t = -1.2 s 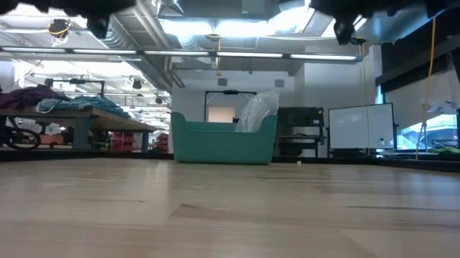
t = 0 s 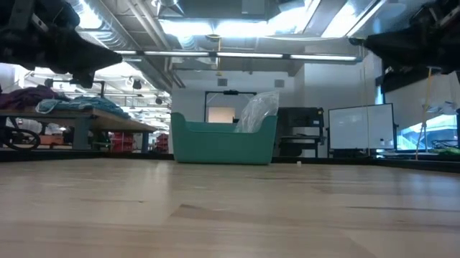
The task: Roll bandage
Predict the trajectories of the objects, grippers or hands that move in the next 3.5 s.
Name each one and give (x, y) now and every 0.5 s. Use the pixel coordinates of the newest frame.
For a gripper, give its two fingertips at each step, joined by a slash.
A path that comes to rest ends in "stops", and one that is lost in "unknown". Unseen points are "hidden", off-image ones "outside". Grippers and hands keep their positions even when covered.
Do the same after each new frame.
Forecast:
robot's left gripper: (119, 65)/(119, 65) (112, 55)/(112, 55) stops
robot's right gripper: (363, 44)/(360, 48) (365, 52)/(362, 55) (356, 70)/(355, 73) stops

